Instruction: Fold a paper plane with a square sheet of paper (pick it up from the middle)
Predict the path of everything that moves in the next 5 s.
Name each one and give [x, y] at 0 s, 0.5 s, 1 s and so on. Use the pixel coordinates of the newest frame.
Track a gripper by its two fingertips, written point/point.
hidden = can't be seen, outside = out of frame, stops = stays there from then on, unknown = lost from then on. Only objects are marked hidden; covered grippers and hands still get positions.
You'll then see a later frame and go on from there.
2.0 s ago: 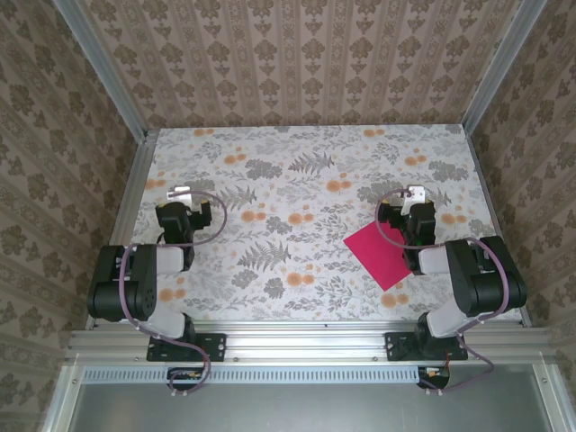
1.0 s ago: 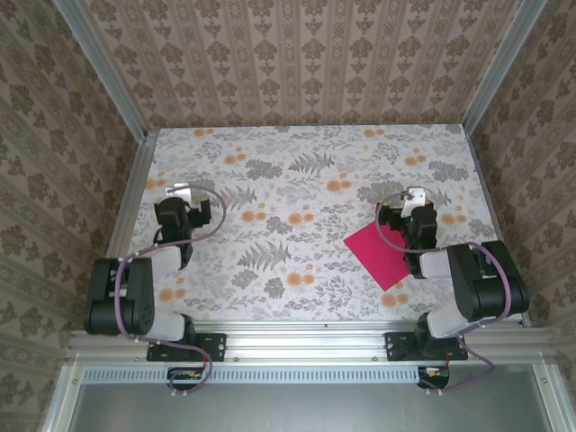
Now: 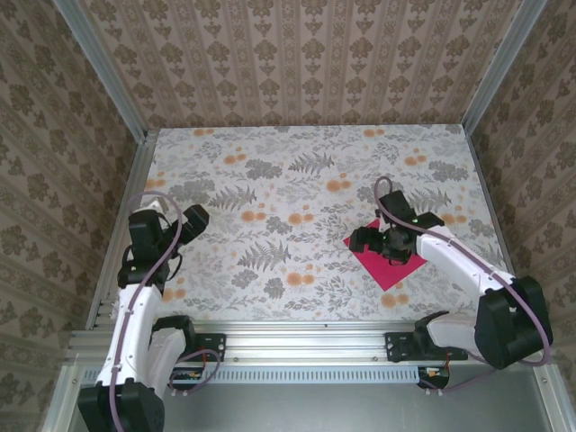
red square paper sheet: [388, 249] [386, 250] [346, 240] [340, 239] [340, 239] [332, 261] [332, 261] [338, 257] [344, 251] [342, 252] [337, 254]
robot's left gripper: [177, 228]/[200, 211] [208, 235]/[232, 224] [220, 241]/[245, 235] [236, 248]/[262, 245] [242, 244]/[269, 244] [232, 239]/[261, 238] [227, 240]/[256, 239] [226, 243]/[255, 243] [239, 247]/[267, 246] [252, 245]/[280, 245] [248, 242]/[277, 241]
robot's right gripper: [355, 246]/[385, 253] [348, 262]/[376, 268] [311, 255]/[337, 260] [330, 233]/[356, 238] [338, 241]/[363, 246] [327, 263]/[353, 268] [305, 250]/[328, 245] [315, 234]/[338, 234] [337, 224]/[362, 228] [339, 256]/[363, 260] [327, 241]/[358, 239]

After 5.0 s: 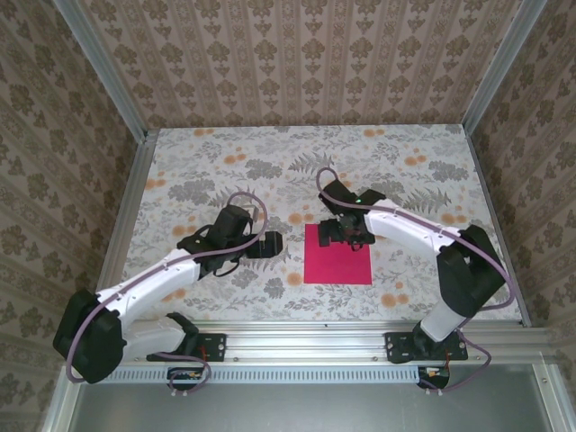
red square paper sheet: [337, 254] [337, 254] [337, 254] [327, 247] [316, 241] [312, 243] [312, 250] stops
robot's left gripper: [248, 242]/[277, 241] [245, 237]/[274, 236] [244, 237]/[274, 236] [244, 237]/[273, 236] [242, 237]/[272, 236] [242, 236]/[271, 235] [249, 238]/[278, 236] [255, 243]/[283, 241] [257, 240]/[285, 238] stops
robot's right gripper: [327, 241]/[358, 239] [320, 252]/[351, 250] [319, 256]/[348, 255] [321, 255]/[342, 254] [321, 245]/[336, 245] [295, 232]/[308, 236] [310, 248]/[326, 253] [319, 254]/[332, 257] [314, 245]/[325, 251] [315, 247]/[327, 254] [311, 254]/[322, 262]

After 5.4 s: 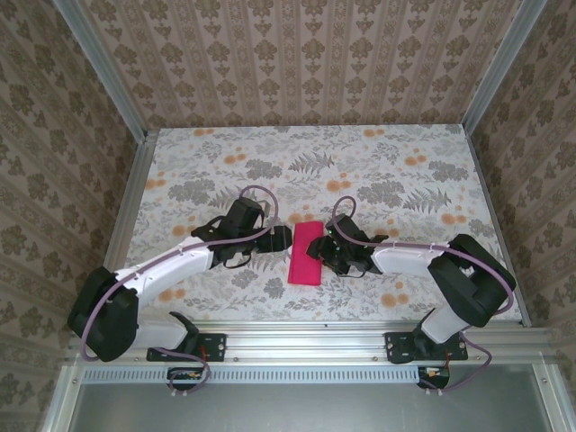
robot's left gripper: [264, 240]/[288, 238] [270, 240]/[282, 238] [282, 248]/[286, 247] [283, 246]/[288, 244] [283, 246]/[288, 244] [283, 246]/[288, 244] [282, 245]/[287, 244] [279, 244]/[284, 243] [288, 245]/[288, 245] [295, 247]/[295, 247] [295, 251]/[295, 251]

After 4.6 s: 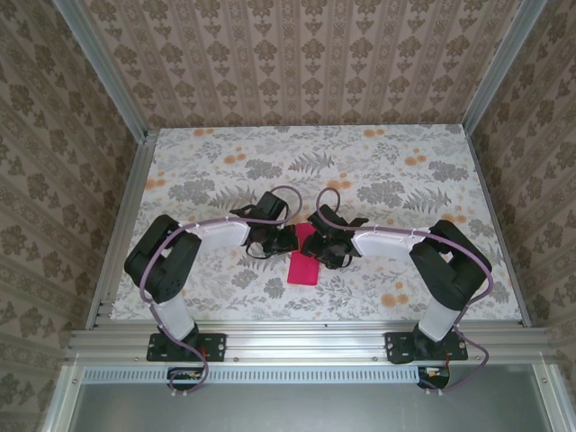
robot's right gripper: [307, 253]/[322, 261] [305, 251]/[323, 260] [311, 241]/[314, 243] [310, 249]/[314, 251] [311, 253]/[316, 255] [308, 265]/[313, 268] [304, 266]/[310, 269] [306, 275]/[312, 277] [310, 279]/[315, 281] [316, 247]/[321, 250] [314, 252]/[319, 255]

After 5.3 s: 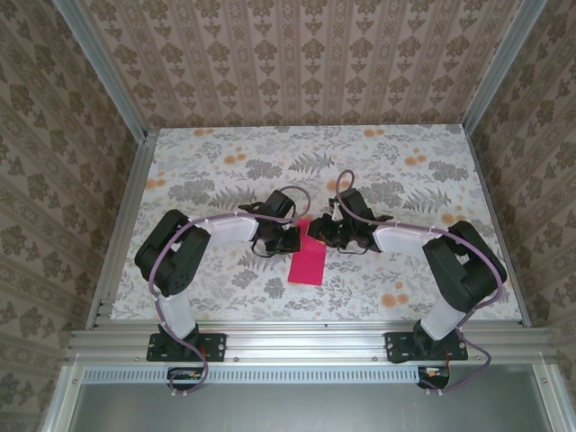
robot's left gripper: [296, 250]/[296, 250] [296, 250]/[296, 250] [296, 250]/[296, 250] [296, 251]/[296, 251] [296, 251]/[296, 251] [296, 251]/[296, 251] [295, 252]/[296, 252] [279, 241]/[292, 238] [279, 247]/[292, 244] [279, 252]/[292, 248] [285, 254]/[297, 250]
robot's right gripper: [308, 233]/[313, 237] [313, 243]/[318, 246] [314, 235]/[320, 238] [313, 225]/[319, 228] [315, 227]/[320, 230] [320, 224]/[325, 227] [322, 217]/[328, 221] [322, 250]/[332, 254] [314, 256]/[324, 259] stops

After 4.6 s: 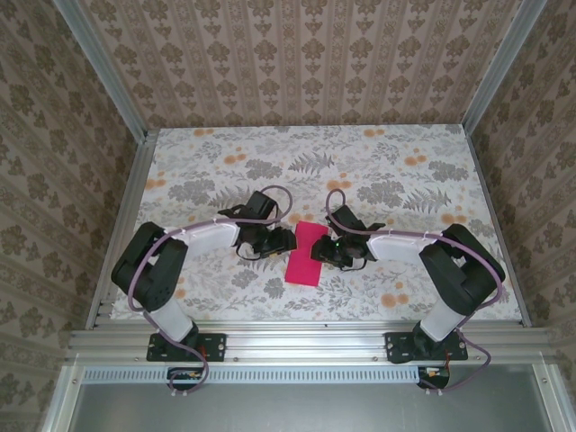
robot's left gripper: [280, 252]/[293, 248] [285, 254]/[297, 250] [288, 257]/[299, 253] [290, 256]/[299, 253] [291, 254]/[299, 251] [292, 248]/[301, 244] [296, 243]/[302, 240] stops
robot's right gripper: [313, 257]/[323, 260] [314, 257]/[323, 260] [314, 257]/[322, 260] [314, 257]/[322, 260] [314, 257]/[322, 260] [314, 257]/[322, 260] [313, 257]/[321, 260] [315, 255]/[325, 259] [302, 266]/[320, 261] [290, 274]/[309, 264] [294, 276]/[306, 269]

